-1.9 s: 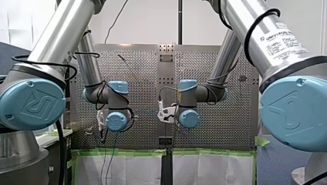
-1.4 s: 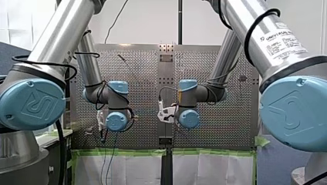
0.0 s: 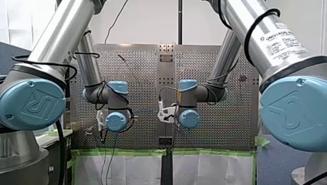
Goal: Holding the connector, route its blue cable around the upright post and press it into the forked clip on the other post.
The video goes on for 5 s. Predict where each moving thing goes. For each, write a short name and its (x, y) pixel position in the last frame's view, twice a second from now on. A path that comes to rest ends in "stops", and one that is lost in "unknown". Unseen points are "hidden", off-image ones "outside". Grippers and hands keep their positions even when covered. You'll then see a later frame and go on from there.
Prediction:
blue cable with connector: (118, 133) (115, 137) (113, 139) (113, 139) (113, 135) (113, 128) (112, 121) (111, 109) (107, 98) (102, 90) (99, 89)
robot's left gripper: (128, 113) (126, 118) (126, 118) (126, 118) (128, 113) (124, 103) (122, 91) (122, 74) (119, 55) (112, 35) (110, 33)
robot's right gripper: (175, 109) (178, 122) (178, 124) (178, 124) (181, 120) (180, 105) (174, 85) (173, 70) (173, 52) (171, 49) (167, 52)

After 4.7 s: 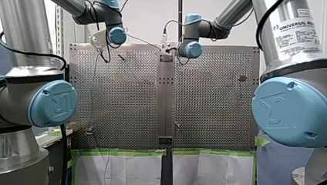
blue cable with connector: (100, 87) (99, 90) (98, 94) (97, 96) (98, 97) (98, 99) (99, 100) (100, 101) (103, 102) (105, 103) (108, 104)
robot's left gripper: (111, 32) (109, 35) (106, 47) (101, 55) (103, 59) (108, 61) (111, 64) (113, 70) stops
robot's right gripper: (170, 49) (167, 53) (164, 53) (163, 52) (164, 55) (166, 57) (163, 64) (160, 79) (160, 91) (159, 107) (161, 122)

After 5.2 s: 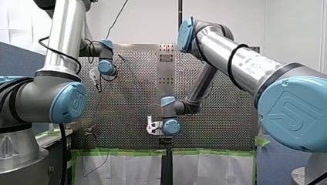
blue cable with connector: (110, 104) (117, 105) (120, 106) (122, 106) (124, 106) (124, 106) (125, 106) stops
robot's right gripper: (162, 128) (171, 148) (185, 162) (186, 153) (191, 142) (198, 138) (203, 142) (205, 137) (205, 131) stops

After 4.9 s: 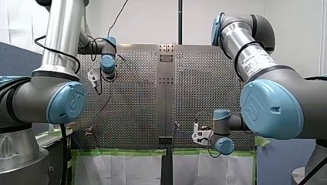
robot's left gripper: (110, 76) (101, 75) (97, 58) (101, 37) (107, 22) (111, 37) (115, 44) (114, 44) (111, 45) (115, 44) (126, 49)

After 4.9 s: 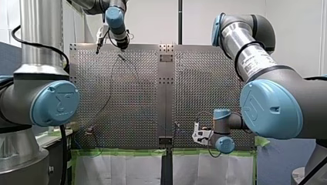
robot's left gripper: (124, 47) (133, 56) (133, 60) (132, 62) (130, 62) (132, 63) (135, 72) (138, 84) (140, 95) (141, 102) (144, 114)

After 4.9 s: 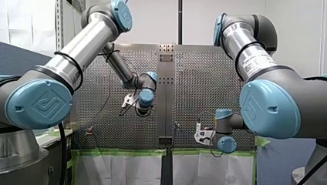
robot's left gripper: (144, 111) (148, 124) (156, 133) (164, 130) (166, 133) (166, 132) (166, 131) (168, 130) (169, 131) (170, 131) (171, 127)
robot's right gripper: (208, 133) (208, 133) (206, 132) (207, 132) (206, 131) (207, 132) (208, 132) (209, 132) (214, 132) (215, 130) (215, 129)

